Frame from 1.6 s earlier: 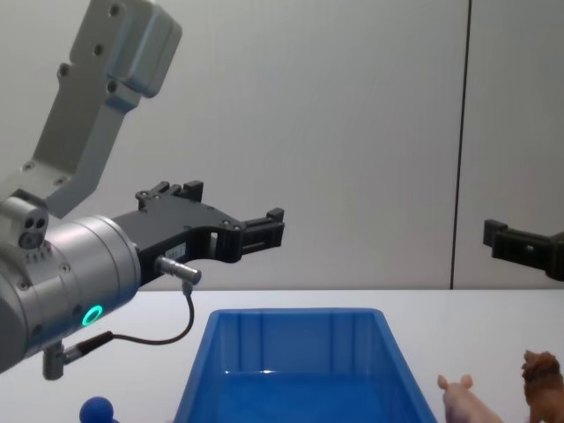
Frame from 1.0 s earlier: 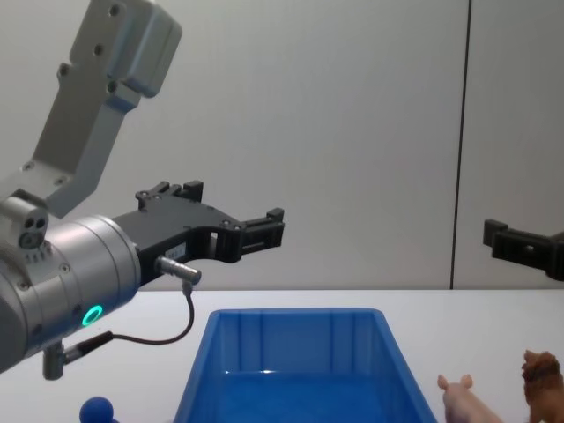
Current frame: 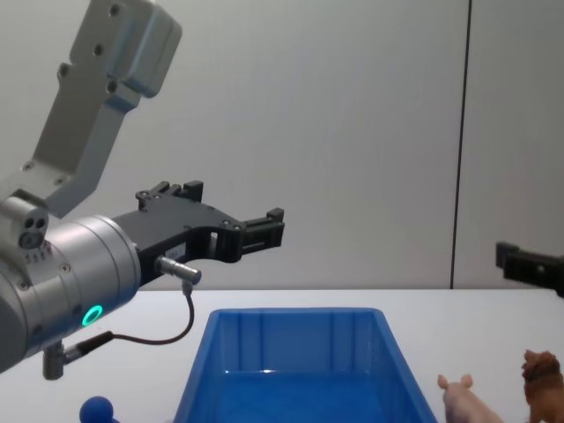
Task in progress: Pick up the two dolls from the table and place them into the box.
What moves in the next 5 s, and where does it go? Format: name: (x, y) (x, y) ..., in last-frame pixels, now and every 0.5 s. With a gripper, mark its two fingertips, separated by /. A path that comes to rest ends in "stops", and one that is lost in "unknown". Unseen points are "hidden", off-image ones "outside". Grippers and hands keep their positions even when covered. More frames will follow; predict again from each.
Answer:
brown toy lion: (547, 396) (547, 396) (547, 396) (549, 396) (552, 396) (555, 371) (531, 325) (457, 348) (373, 389) (305, 421) hidden
robot's right gripper: (499, 253)/outside (520, 319)/outside (522, 376)/outside (518, 411)/outside (536, 420)/outside (560, 394)/outside (537, 337)/(562, 331) (451, 298)/(474, 292) (343, 295)/(368, 286) (284, 321)/(340, 298) (315, 318)/(385, 290)

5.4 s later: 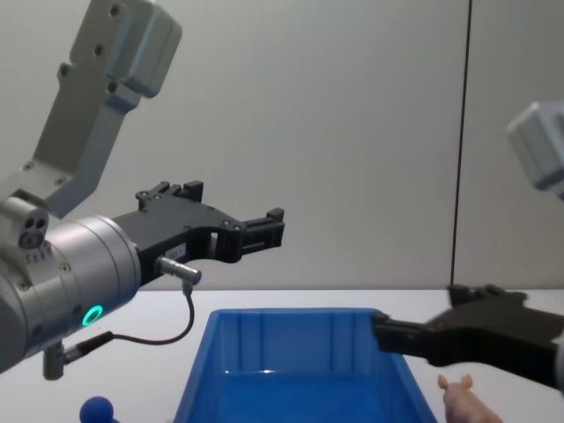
pink toy pig: (470, 410) (470, 410) (470, 410) (470, 407) (470, 405) (469, 394) (455, 341) (399, 286) (336, 352) (285, 405) (285, 405)
robot's right gripper: (373, 322)/(446, 296) (424, 358)/(500, 332) (431, 401)/(508, 373) outside/(510, 409) outside/(494, 416) (454, 399)/(482, 392) (436, 338)/(464, 333) (381, 280)/(408, 274) (331, 279)/(369, 270) (307, 295)/(375, 279) (361, 280)/(433, 267)

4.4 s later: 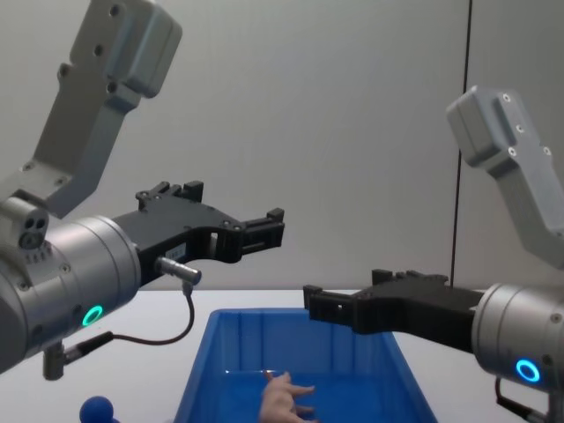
blue rounded toy: (98, 419) (98, 419) (98, 419) (98, 419) (98, 419) (98, 419) (98, 419) hidden hidden (102, 394) (146, 332)
robot's left gripper: (197, 190)/(272, 218) (197, 190)/(272, 218) (197, 190)/(272, 218) (197, 191)/(272, 218) (165, 213)/(240, 238) (99, 273)/(176, 295) (58, 336)/(137, 355) (51, 382)/(125, 398) (71, 404)/(110, 411) (78, 399)/(99, 402) (101, 319)/(116, 322)
robot's right gripper: (307, 294)/(370, 279) (345, 283)/(416, 269) (421, 275)/(498, 264) (450, 273)/(530, 264) (459, 272)/(540, 264) stops

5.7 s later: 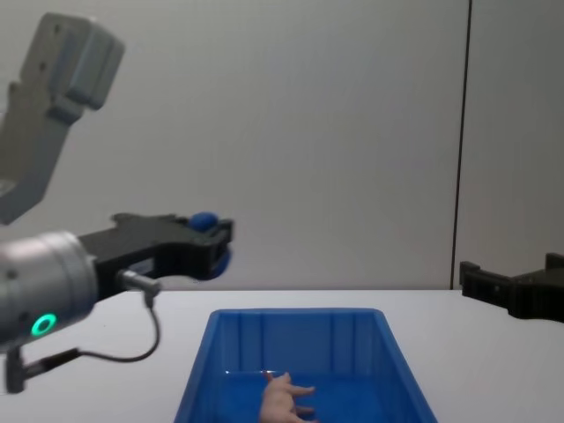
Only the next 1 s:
blue rounded toy: (207, 246) (226, 338) (241, 412)
robot's left gripper: (205, 224)/(219, 229) (273, 199)/(317, 214) (287, 189)/(357, 212)

